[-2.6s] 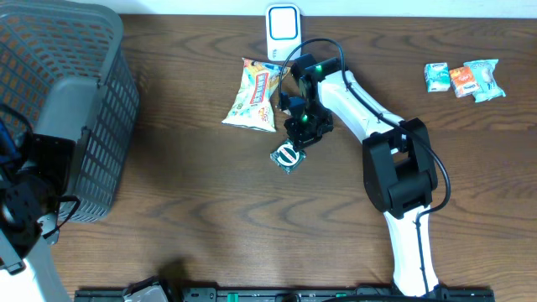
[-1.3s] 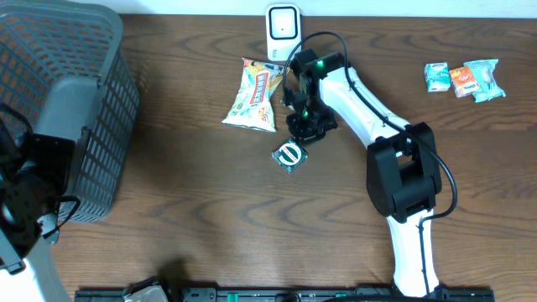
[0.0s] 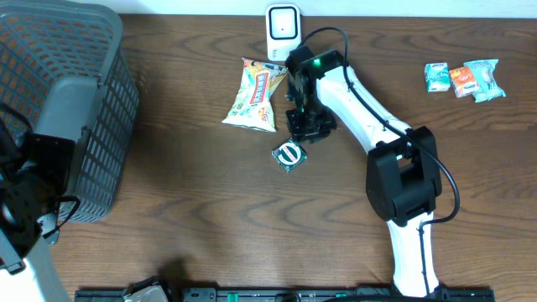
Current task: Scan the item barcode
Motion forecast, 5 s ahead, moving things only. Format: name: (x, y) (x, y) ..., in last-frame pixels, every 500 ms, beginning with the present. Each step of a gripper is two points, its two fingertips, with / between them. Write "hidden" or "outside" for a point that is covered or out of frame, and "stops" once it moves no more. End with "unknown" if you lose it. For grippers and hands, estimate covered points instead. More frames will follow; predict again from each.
small dark green box with white round logo: (289, 155) (289, 155) (289, 155) (294, 154) (298, 154) (299, 154) (299, 154) (299, 154) (301, 153) stops
robot's right gripper: (296, 144)/(308, 142) (267, 140)/(282, 140) (265, 150)/(303, 151) (277, 157)/(312, 167) (285, 153)/(320, 166) (283, 129)/(316, 149) (288, 131)/(315, 157) (292, 139)/(314, 169) (295, 147)/(314, 166) (296, 132)/(322, 140) (292, 145)/(319, 150)

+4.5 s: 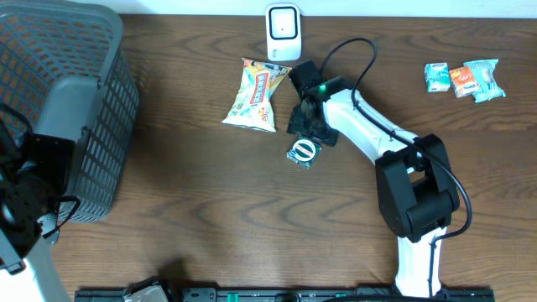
small dark green box with white round logo: (304, 152) (303, 154) (303, 157) (304, 158) (305, 159) (303, 160) (292, 145) (288, 120) (292, 112) stops
robot's right gripper: (296, 132)/(322, 140) (292, 145)/(319, 150) (289, 149)/(325, 158) (291, 155)/(321, 167) (295, 155)/(317, 164) (294, 159)/(315, 168) (277, 136)/(292, 151) (283, 99)/(286, 121) stops

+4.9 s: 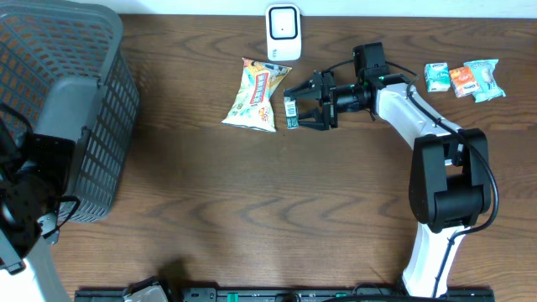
small dark green box with white round logo: (291, 112) (299, 125) (306, 135) (310, 137) (310, 136) (310, 136) (310, 136) (312, 138) (312, 136) hidden hidden
robot's right gripper: (286, 97)/(288, 119) (268, 119)/(280, 134) (305, 126)/(327, 131) (307, 132)/(334, 132) (308, 118)/(345, 120) (307, 115)/(338, 124) (303, 126)/(332, 136) (302, 132)/(328, 142) (304, 131)/(324, 136) (294, 92)/(314, 92) (290, 44)/(310, 43)

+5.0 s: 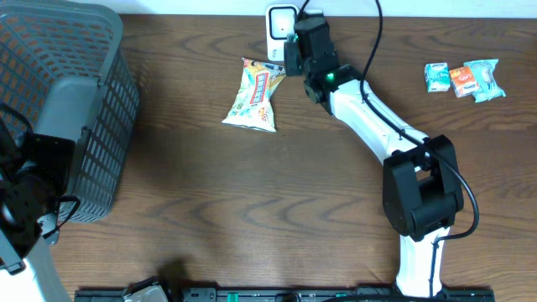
robot's right gripper: (290, 44)/(310, 43) (281, 5)/(301, 3) (275, 3)/outside outside (399, 34)/(422, 33) (456, 56)/(497, 66) (403, 55)/(438, 66) (313, 64)/(332, 65) (262, 74)/(268, 73) (271, 101)/(271, 101) (266, 94)/(270, 93)

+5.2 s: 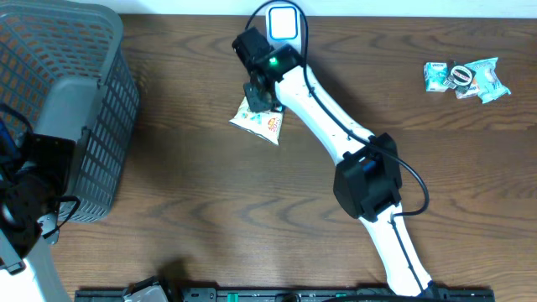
pale yellow and white snack bag: (264, 102) (264, 103) (263, 105) (263, 108) (262, 110) (262, 109) (262, 110) (261, 111) (264, 114) (270, 118) (273, 119)
robot's right gripper: (265, 104)/(268, 103) (268, 144)/(268, 144) (262, 77)/(266, 76) (273, 95)/(275, 94) (269, 102)/(271, 101) (245, 131)/(246, 131) (251, 103)/(255, 101) (258, 95)/(264, 93) (268, 116)/(272, 115) (245, 129)/(253, 126) (284, 143)/(287, 142)

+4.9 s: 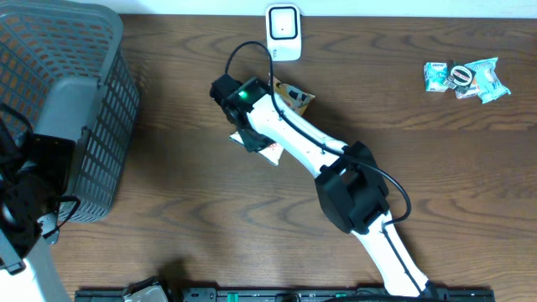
pale yellow and white snack bag: (273, 119) (273, 120) (273, 120) (287, 121) (289, 122) (290, 121) (294, 119) (288, 113) (282, 114) (297, 130) (300, 133)
robot's right gripper: (272, 142)/(276, 139) (289, 133)/(303, 126) (237, 103)/(249, 99) (282, 136)/(287, 133) (269, 126)/(297, 109) (262, 125)/(292, 105) (276, 123)/(286, 116) (280, 114)/(280, 114) (279, 108)/(279, 108) (309, 118)/(319, 122) (296, 118)/(327, 120)

